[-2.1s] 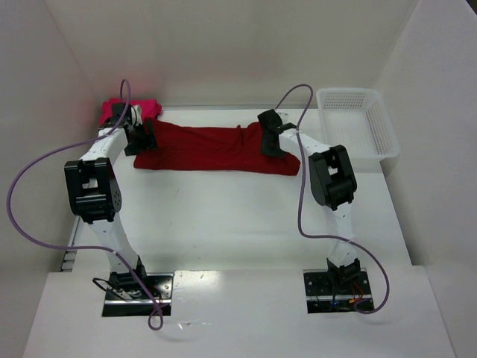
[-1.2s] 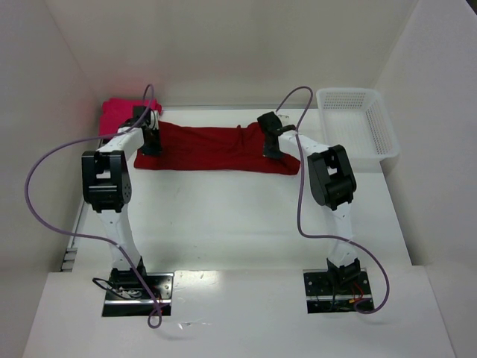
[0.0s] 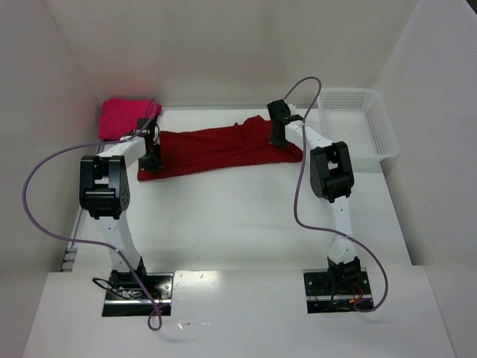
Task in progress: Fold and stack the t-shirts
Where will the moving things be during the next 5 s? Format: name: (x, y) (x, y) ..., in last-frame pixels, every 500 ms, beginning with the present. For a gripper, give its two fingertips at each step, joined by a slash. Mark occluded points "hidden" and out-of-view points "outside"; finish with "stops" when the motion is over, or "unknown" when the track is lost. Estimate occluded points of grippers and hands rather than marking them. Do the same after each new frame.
dark red t-shirt: (221, 148) (221, 155) (219, 157) (221, 158) (221, 158) (216, 156) (225, 164) (232, 174) (234, 185) stops
robot's left gripper: (156, 173)/(156, 173) (174, 195)/(174, 195) (179, 182)/(179, 182) (162, 186)/(162, 186) (162, 188)/(162, 188) (164, 189)/(164, 189) (203, 200)/(203, 200) (234, 238)/(234, 238) (248, 250)/(248, 250) (242, 219)/(242, 219) (225, 236)/(225, 236)
robot's right gripper: (278, 144)/(278, 144) (277, 141)/(277, 141) (277, 140)/(277, 140) (280, 141)/(280, 141) (279, 146)/(279, 146) (272, 134)/(272, 134) (269, 127)/(269, 127) (251, 123)/(251, 123) (245, 121)/(247, 121) (250, 113)/(262, 113) (253, 137)/(253, 137)

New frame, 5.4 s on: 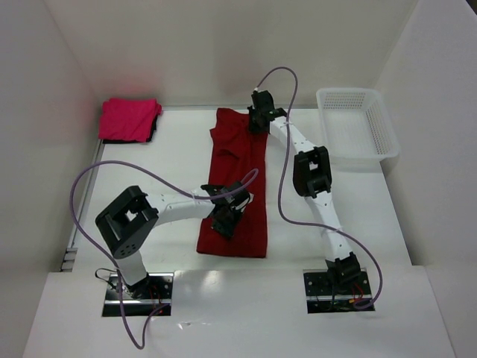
robot's left gripper: (229, 239)/(229, 239) (238, 242)/(238, 242) (220, 209)/(231, 211) (202, 191)/(222, 189) (195, 194)/(213, 188) (194, 206)/(210, 199) (194, 222)/(213, 215) (198, 246)/(221, 242) (198, 248)/(222, 243) (203, 248)/(226, 245) (203, 252)/(224, 249)
robot's right gripper: (250, 130)/(250, 130) (250, 129)/(251, 129) (249, 106)/(271, 107) (261, 142)/(283, 144) (266, 178)/(288, 182) (266, 187)/(286, 193) (259, 211)/(280, 219) (268, 244)/(289, 252) (270, 248)/(292, 257) (265, 244)/(288, 252) (264, 248)/(281, 254)

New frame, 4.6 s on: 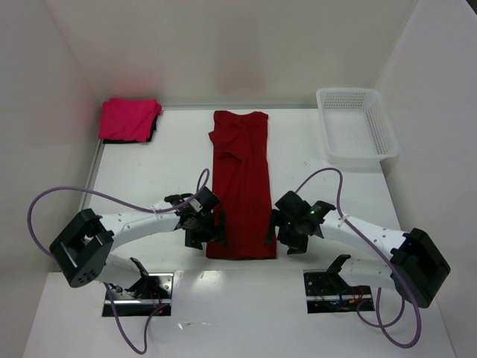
dark red t-shirt: (241, 187) (241, 187) (241, 187) (241, 187) (241, 184) (239, 175) (240, 161) (239, 156) stops
robot's left gripper: (203, 248)/(226, 245) (201, 253)/(223, 250) (201, 257)/(219, 255) (205, 257)/(214, 256) (211, 253)/(211, 253) (214, 222)/(214, 222) (207, 180)/(207, 180) (210, 163)/(210, 163) (211, 161)/(215, 160) (207, 147)/(219, 145) (196, 152)/(211, 149)
robot's right gripper: (265, 244)/(287, 252) (264, 249)/(281, 254) (265, 249)/(277, 253) (267, 251)/(270, 251) (266, 246)/(266, 246) (258, 215)/(258, 215) (268, 179)/(268, 179) (265, 162)/(265, 162) (264, 162)/(265, 162) (258, 146)/(268, 151) (261, 137)/(278, 147)

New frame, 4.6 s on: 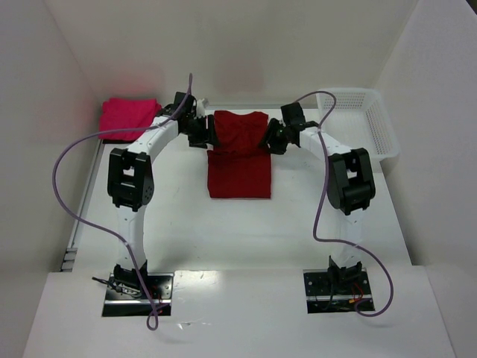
robot's left gripper: (207, 147)/(219, 145) (196, 152)/(211, 149) (208, 154)/(209, 154) (220, 151)/(220, 151) (215, 151)/(215, 151) (204, 143)/(207, 143) (190, 135)/(205, 134) (198, 186)/(212, 183) (202, 191)/(216, 187) (204, 194)/(217, 191) (206, 194)/(216, 191)
robot's right gripper: (258, 146)/(268, 151) (261, 137)/(278, 147) (266, 142)/(269, 143) (248, 153)/(248, 153) (251, 151)/(251, 151) (261, 150)/(262, 150) (261, 110)/(281, 116) (267, 160)/(287, 167) (255, 188)/(275, 193) (258, 194)/(276, 200) (257, 193)/(273, 199)

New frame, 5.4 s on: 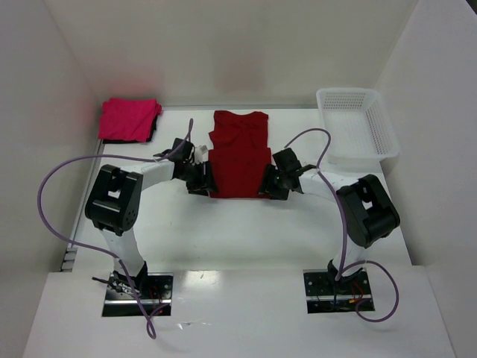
dark red t-shirt: (239, 155) (239, 155) (239, 156) (236, 163) (234, 167) (234, 167) (233, 165) stops
robot's left gripper: (208, 194)/(219, 192) (213, 194)/(220, 192) (215, 194)/(215, 194) (212, 197)/(212, 197) (211, 171)/(211, 171) (207, 153)/(207, 153) (204, 149)/(205, 149) (191, 146)/(202, 140) (217, 142)/(217, 142) (219, 158)/(219, 158) (211, 146)/(211, 146)
robot's right gripper: (258, 193)/(270, 197) (262, 194)/(268, 195) (265, 194)/(265, 194) (267, 193)/(267, 193) (262, 169)/(262, 169) (259, 150)/(259, 150) (253, 142)/(253, 142) (242, 129)/(259, 134) (243, 137)/(243, 137) (241, 147)/(241, 147) (239, 138)/(239, 138)

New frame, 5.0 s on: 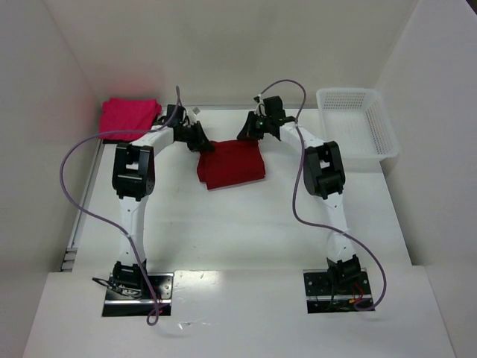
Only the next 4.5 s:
robot's left gripper: (214, 149)/(214, 149) (203, 136)/(204, 136) (220, 148)/(220, 148) (225, 159)/(225, 159) (212, 143)/(212, 143) (206, 144)/(206, 144) (227, 170)/(227, 170) (222, 174)/(222, 174) (220, 167)/(220, 167) (221, 189)/(221, 189)
robot's right gripper: (238, 138)/(238, 138) (248, 121)/(248, 121) (246, 141)/(246, 141) (238, 148)/(238, 148) (243, 137)/(243, 137) (250, 125)/(250, 125) (245, 169)/(245, 169) (256, 170)/(256, 170) (263, 151)/(263, 151) (230, 181)/(230, 181)

